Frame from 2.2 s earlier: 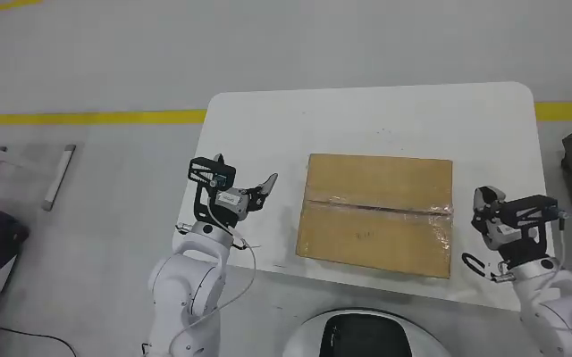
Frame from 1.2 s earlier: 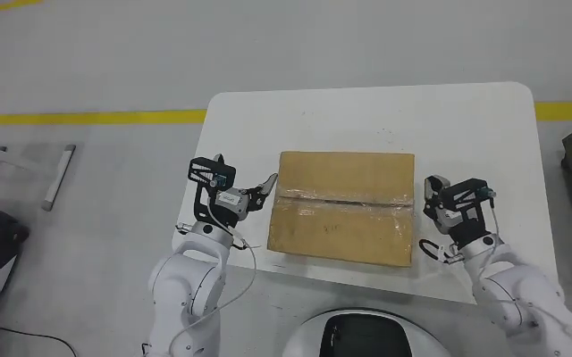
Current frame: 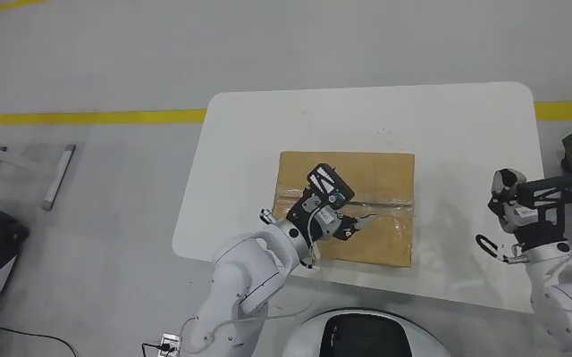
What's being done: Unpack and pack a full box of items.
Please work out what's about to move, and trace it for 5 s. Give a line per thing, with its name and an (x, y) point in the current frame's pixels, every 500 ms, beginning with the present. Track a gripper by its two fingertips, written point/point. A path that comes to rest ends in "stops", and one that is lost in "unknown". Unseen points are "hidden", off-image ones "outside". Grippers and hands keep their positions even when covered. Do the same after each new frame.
clear packing tape strip: (344, 202) (344, 202) (344, 202) (344, 202) (344, 202) (344, 202) (340, 203) (306, 199) (256, 192) (235, 200) (227, 202)
robot's left gripper: (327, 168)/(376, 221) (348, 180)/(392, 237) (355, 177)/(392, 232) (364, 182)/(383, 213) (367, 185)/(383, 209) (375, 186)/(390, 211) (384, 194)/(392, 209) (323, 164)/(324, 164) (209, 174)/(210, 174) (177, 181)/(178, 181) (135, 181)/(188, 188)
robot's right gripper: (495, 171)/(495, 171) (491, 176)/(491, 175) (489, 176)/(490, 176) (482, 178)/(483, 178) (482, 178)/(483, 178) (482, 176)/(482, 176) (481, 177)/(482, 177) (477, 173)/(477, 173) (458, 173)/(458, 173) stops

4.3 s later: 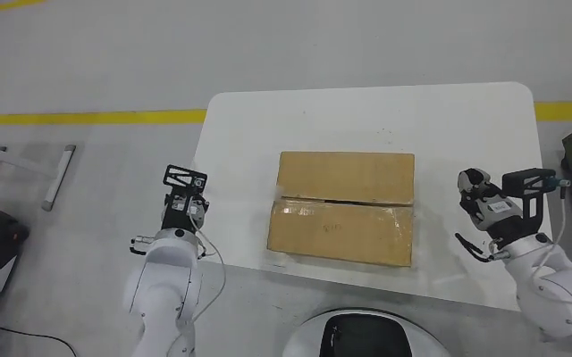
brown cardboard box: (343, 209) (343, 209) (343, 209) (343, 209) (343, 209) (343, 209) (343, 209) (343, 207) (344, 197) (345, 187) (345, 185)
clear packing tape strip: (238, 199) (230, 201) (223, 200) (218, 185) (237, 185) (252, 197) (252, 197) (252, 197) hidden hidden hidden
robot's left gripper: (193, 181)/(193, 181) (153, 181)/(179, 185) (108, 185)/(180, 188) (83, 175)/(163, 173) (89, 165)/(173, 170) (280, 146)/(338, 190) (323, 161)/(362, 212) (302, 141)/(341, 188) (294, 77)/(319, 132) (305, 73)/(326, 127) (306, 82)/(340, 132)
robot's right gripper: (458, 173)/(458, 173) (460, 173)/(460, 173) (458, 171)/(459, 171) (456, 172)/(457, 172) (453, 172)/(454, 172) (462, 172)/(462, 172) (470, 172)/(471, 172) (469, 169)/(469, 168) (465, 166)/(465, 166) (473, 168)/(474, 168) (444, 183)/(446, 182)

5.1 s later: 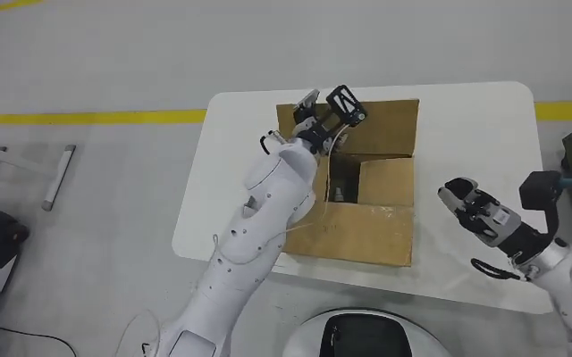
brown cardboard box: (345, 185) (345, 185) (345, 185) (345, 187) (345, 188) (341, 172) (343, 171) (342, 173) (342, 179) (343, 187) (345, 194)
robot's left gripper: (306, 91)/(345, 139) (265, 138)/(321, 179) (237, 155)/(297, 191) (245, 152)/(304, 189) (242, 149)/(302, 186) (251, 132)/(312, 172) (290, 136)/(336, 187) (319, 154)/(353, 216) (344, 175)/(371, 244) (338, 187)/(366, 257) (320, 175)/(352, 241)
robot's right gripper: (436, 192)/(445, 185) (415, 246)/(440, 196) (390, 256)/(415, 203) (389, 247)/(404, 210) (396, 225)/(396, 225) (410, 205)/(410, 204) (416, 213)/(417, 212) (415, 222)/(424, 203) (437, 186)/(437, 186) (413, 240)/(413, 240) (409, 258)/(409, 257)

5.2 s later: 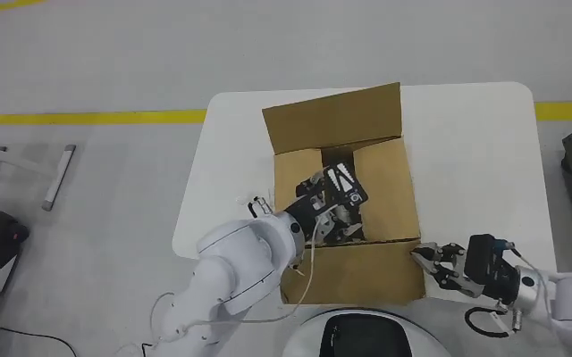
robot's left gripper: (320, 168)/(360, 230) (308, 174)/(351, 221) (298, 178)/(325, 210) (307, 182)/(307, 183) (222, 153)/(270, 190) (192, 167)/(242, 202) (193, 143)/(254, 178) (290, 133)/(355, 185) (344, 164)/(397, 202) (345, 184)/(395, 207) (364, 192)/(413, 216)
robot's right gripper: (409, 254)/(409, 253) (448, 195)/(448, 195) (435, 198)/(436, 198) (431, 195)/(432, 194) (413, 193)/(413, 193) (408, 197)/(408, 196) (430, 181)/(431, 181) (453, 173)/(454, 172) (470, 173)/(470, 173) (451, 183)/(451, 183) (416, 194)/(417, 194)

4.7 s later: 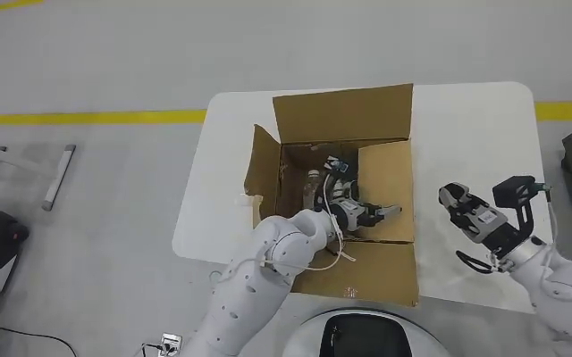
brown cardboard box: (340, 193) (344, 193) (349, 193) (354, 194) (361, 194) stops
robot's left gripper: (353, 188)/(403, 212) (366, 188)/(416, 213) (385, 177)/(440, 222) (438, 187)/(491, 250) (446, 195)/(496, 257) (439, 195)/(489, 255) (438, 196)/(487, 254) (434, 190)/(485, 247) (342, 148)/(398, 196) (262, 159)/(319, 188) (247, 169)/(301, 191)
robot's right gripper: (438, 189)/(438, 189) (411, 195)/(411, 195) (442, 181)/(470, 179) (483, 167)/(513, 177) (483, 168)/(493, 174) (487, 161)/(495, 175) (480, 163)/(485, 171) (482, 167)/(483, 168) (483, 168)/(483, 168) (478, 170)/(478, 170) (477, 171)/(478, 171)

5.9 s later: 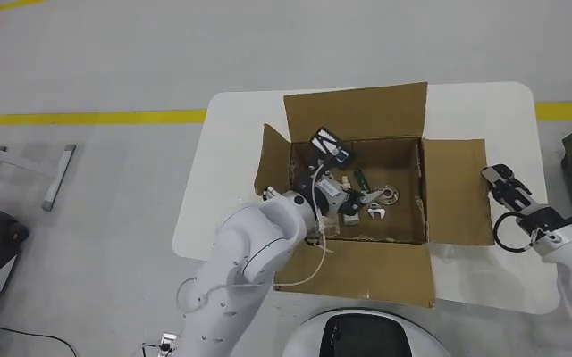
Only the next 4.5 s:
robot's left gripper: (328, 152)/(383, 198) (340, 165)/(386, 211) (340, 166)/(386, 211) (322, 174)/(373, 202) (310, 184)/(360, 206) (309, 187)/(350, 205) (307, 191)/(351, 209) (306, 191)/(348, 208) (303, 189)/(346, 206) (313, 192)/(336, 201)

